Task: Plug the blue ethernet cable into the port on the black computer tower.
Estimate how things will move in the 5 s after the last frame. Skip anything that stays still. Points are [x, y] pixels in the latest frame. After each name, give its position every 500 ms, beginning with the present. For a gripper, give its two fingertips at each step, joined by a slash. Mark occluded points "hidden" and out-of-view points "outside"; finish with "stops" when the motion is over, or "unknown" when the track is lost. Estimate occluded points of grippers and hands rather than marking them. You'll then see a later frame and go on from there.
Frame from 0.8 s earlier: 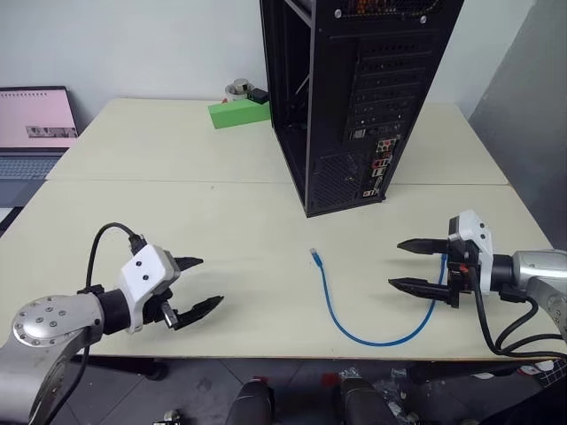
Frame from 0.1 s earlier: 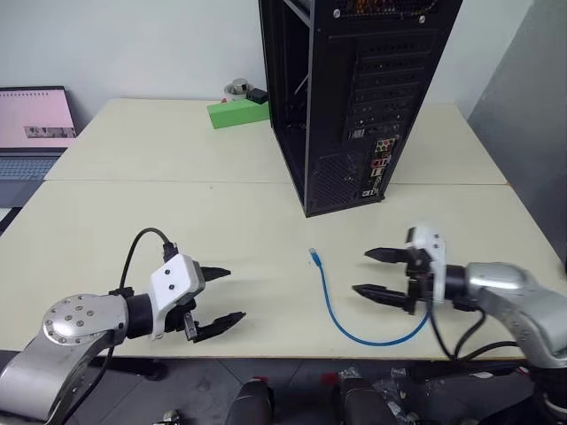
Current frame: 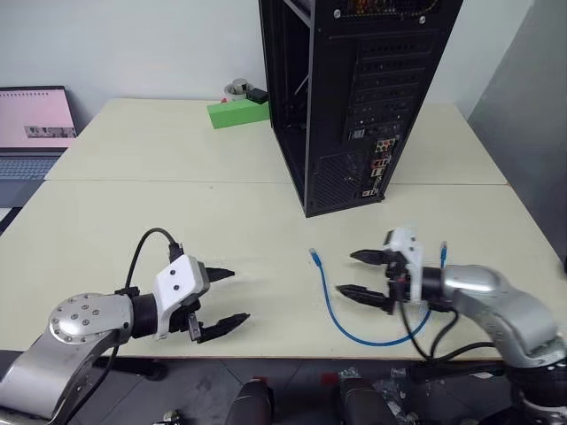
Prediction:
blue ethernet cable: [382, 306] [381, 305] [385, 299] [390, 284] [389, 284] [388, 284] [388, 285] [389, 284] [388, 282] [388, 281] [401, 273]
left gripper: [236, 273]/[251, 314] [236, 264]/[252, 303] [238, 257]/[255, 295] [258, 254]/[269, 294] [277, 262]/[281, 293] [284, 271]/[285, 285] [286, 269]/[285, 279] [289, 261]/[284, 273] [290, 256]/[284, 269] [291, 254]/[285, 268] [294, 238]/[299, 261]
right gripper: [349, 255]/[336, 287] [335, 268]/[326, 288] [325, 276]/[321, 286] [326, 275]/[325, 280] [324, 279]/[323, 284] [323, 281]/[322, 287] [319, 276]/[316, 289] [310, 262]/[302, 283] [299, 258]/[290, 279] [294, 260]/[288, 273] [318, 243]/[314, 250]

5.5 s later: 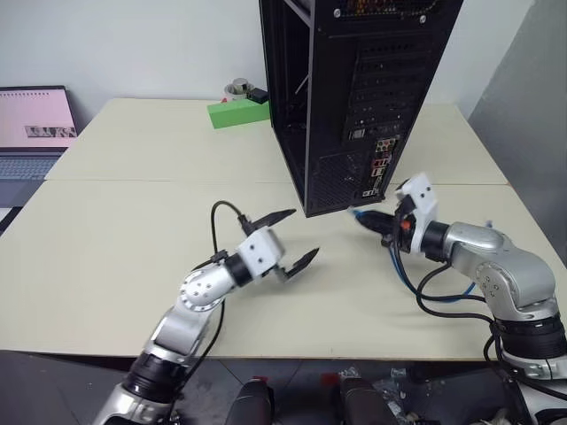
blue ethernet cable: [423, 260] [439, 246] [443, 240] [442, 239] [441, 237] [438, 233] [429, 228] [425, 225] [424, 226] [425, 228] [425, 231]
left gripper: [297, 210]/[320, 248] [306, 195]/[350, 220] [309, 191]/[360, 212] [309, 191]/[361, 212] [309, 191]/[361, 211] [309, 192]/[361, 212] [311, 193]/[362, 214] [311, 193]/[362, 214] [308, 193]/[356, 215] [301, 193]/[342, 217] [294, 194]/[327, 220]
right gripper: [358, 212]/[355, 218] [382, 181]/[379, 188] [387, 169]/[383, 176] [385, 168]/[381, 175] [384, 165]/[381, 172] [381, 161]/[378, 169] [372, 159]/[369, 166] [368, 157]/[364, 165] [370, 157]/[362, 168] [383, 160]/[367, 174] [395, 163]/[372, 180]

